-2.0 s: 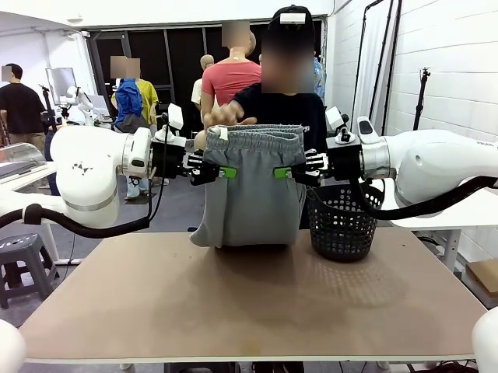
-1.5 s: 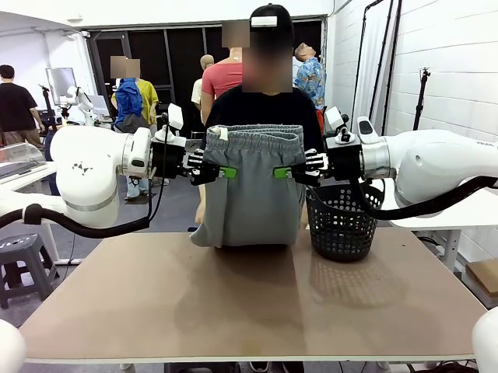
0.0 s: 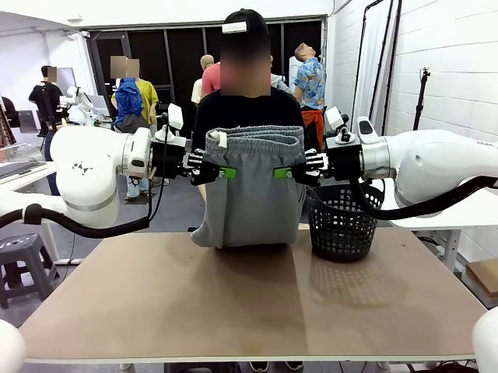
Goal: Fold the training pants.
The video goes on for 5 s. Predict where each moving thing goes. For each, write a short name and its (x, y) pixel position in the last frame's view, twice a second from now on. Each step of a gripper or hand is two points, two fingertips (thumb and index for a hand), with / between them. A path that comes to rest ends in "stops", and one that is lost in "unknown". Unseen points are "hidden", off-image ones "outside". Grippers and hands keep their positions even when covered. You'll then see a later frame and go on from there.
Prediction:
gray training pants: (251, 190) (251, 195) (251, 196) (251, 197) (251, 197) (251, 198) (251, 201) (251, 204) (251, 208) stops
hand on the left: (217, 216)/(214, 226) (218, 216)/(215, 226) (219, 216)/(216, 226) (219, 215)/(216, 226) (220, 212)/(217, 222) (220, 207)/(218, 217) (222, 195)/(221, 204) (223, 183)/(223, 192) (224, 167)/(225, 177) (225, 159)/(227, 168) (226, 155)/(229, 163)
hand on the right: (289, 217)/(291, 226) (288, 217)/(290, 226) (288, 217)/(290, 226) (288, 216)/(290, 226) (288, 213)/(290, 222) (289, 207)/(290, 217) (290, 196)/(290, 205) (291, 184)/(290, 193) (293, 169)/(290, 177) (294, 161)/(290, 169) (295, 157)/(291, 165)

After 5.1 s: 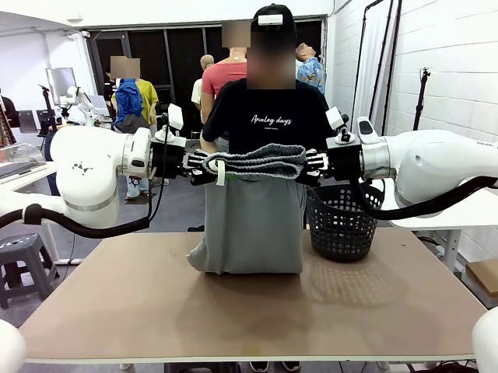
hand on the left: (226, 155)/(230, 162) (231, 151)/(234, 159) (237, 141)/(240, 152) (229, 129)/(232, 138) (209, 124)/(213, 138) (214, 133)/(217, 147) (216, 135)/(218, 150) (215, 135)/(217, 145) (256, 118)/(246, 128) (263, 135)/(270, 141) (262, 140)/(272, 146)
hand on the right: (296, 156)/(291, 164) (296, 153)/(289, 158) (291, 145)/(282, 144) (289, 133)/(281, 141) (280, 124)/(282, 135) (282, 133)/(281, 144) (277, 147)/(274, 168) (269, 145)/(264, 160) (268, 136)/(263, 153) (274, 134)/(268, 149) outside

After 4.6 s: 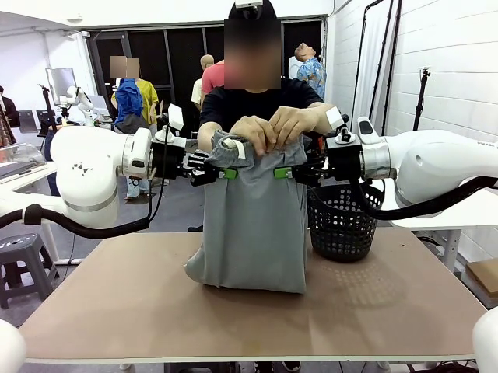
robot's left gripper: (235, 174)/(235, 173) (235, 174)/(235, 173) (235, 173)/(235, 173) (235, 173)/(235, 173) (235, 173)/(235, 173) (235, 173)/(235, 173) (235, 173)/(235, 173) (230, 176)/(229, 168) (223, 175)/(222, 159) (221, 181)/(220, 164) (212, 182)/(209, 165)
robot's right gripper: (275, 171)/(275, 172) (275, 171)/(275, 172) (275, 171)/(275, 172) (275, 171)/(275, 172) (275, 171)/(275, 172) (275, 171)/(275, 172) (276, 170)/(276, 172) (280, 165)/(279, 174) (283, 163)/(282, 179) (285, 161)/(283, 176) (294, 161)/(290, 175)

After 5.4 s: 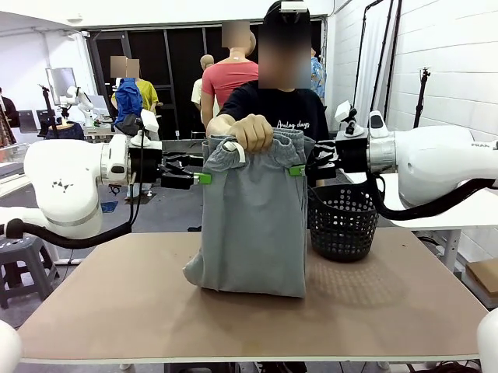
hand on the left: (261, 138)/(267, 149) (264, 137)/(269, 148) (265, 136)/(270, 148) (264, 136)/(269, 148) (261, 137)/(266, 149) (261, 136)/(267, 147) (264, 136)/(269, 147) (263, 139)/(269, 152) (265, 137)/(274, 148) (268, 133)/(279, 140) (287, 121)/(298, 120)
robot's left gripper: (210, 179)/(206, 163) (214, 179)/(209, 162) (219, 188)/(217, 171) (221, 186)/(219, 170) (229, 188)/(228, 172) (239, 193)/(239, 178) (242, 181)/(242, 174) (243, 183)/(243, 182) stops
robot's right gripper: (298, 154)/(290, 169) (296, 156)/(288, 170) (292, 165)/(290, 177) (288, 168)/(286, 180) (274, 176)/(272, 189) (273, 169)/(270, 182) (269, 170)/(267, 177) (267, 178)/(267, 179) stops

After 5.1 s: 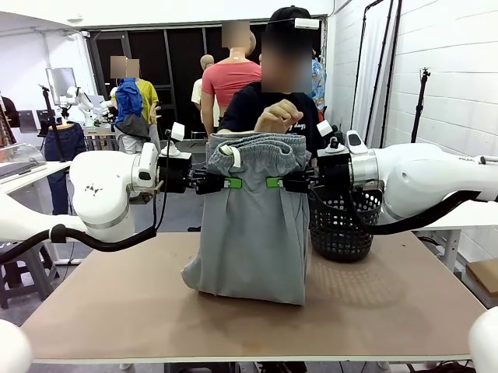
gray training pants: (251, 220) (251, 220) (251, 220) (251, 220) (251, 220) (251, 220) (251, 220) (251, 219) (249, 209) (247, 195) (246, 188)
black perforated basket: (343, 220) (343, 220) (343, 220) (343, 220) (343, 220) (344, 220) (340, 210) (342, 195) (360, 178) (386, 173) (400, 177)
hand on the left: (291, 118)/(302, 116) outside outside outside outside (307, 202)/(314, 218) (312, 196)/(319, 207) (329, 185)/(337, 196) (353, 168)/(364, 177) (386, 160)/(398, 166) (402, 159)/(414, 169)
robot's left gripper: (241, 183)/(241, 182) (241, 183)/(241, 182) (241, 183)/(241, 182) (241, 183)/(241, 182) (241, 183)/(241, 182) (241, 183)/(241, 182) (241, 183)/(241, 182) (241, 183)/(241, 182) (234, 168)/(234, 167) (237, 145)/(237, 144) (234, 131)/(234, 130)
robot's right gripper: (268, 180)/(267, 181) (268, 180)/(267, 181) (268, 180)/(267, 181) (268, 180)/(267, 181) (268, 180)/(267, 181) (268, 180)/(267, 181) (268, 180)/(267, 181) (268, 180)/(268, 181) (263, 164)/(263, 165) (260, 141)/(260, 142) (256, 128)/(255, 129)

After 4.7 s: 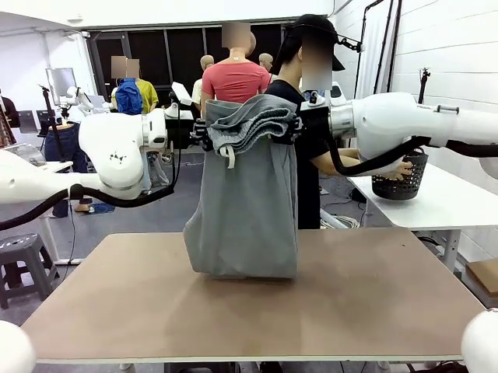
gray training pants: (247, 190) (245, 186) (244, 197) (242, 212) (241, 228) (241, 238) (240, 247) (240, 255) (237, 274) (236, 280) (237, 279)
hand on the left: (401, 159)/(412, 165) (402, 160)/(416, 173) (342, 218)/(342, 226) (347, 214)/(348, 225) (311, 235)/(305, 243) outside outside outside outside outside outside
robot's left gripper: (237, 136)/(236, 135) (234, 135)/(233, 134) (234, 148)/(233, 147) (230, 169)/(230, 168) (229, 191)/(229, 190) (226, 221)/(226, 221) (227, 223)/(227, 223) (228, 231)/(228, 231) (219, 260)/(219, 261) (217, 262)/(217, 262) (224, 257)/(223, 258)
robot's right gripper: (259, 133)/(258, 134) (255, 133)/(255, 134) (255, 147)/(255, 149) (257, 169)/(256, 170) (258, 191)/(258, 192) (259, 223)/(259, 224) (259, 224)/(259, 224) (260, 235)/(259, 235) (255, 261)/(255, 261) (251, 258)/(251, 258) (255, 256)/(254, 256)

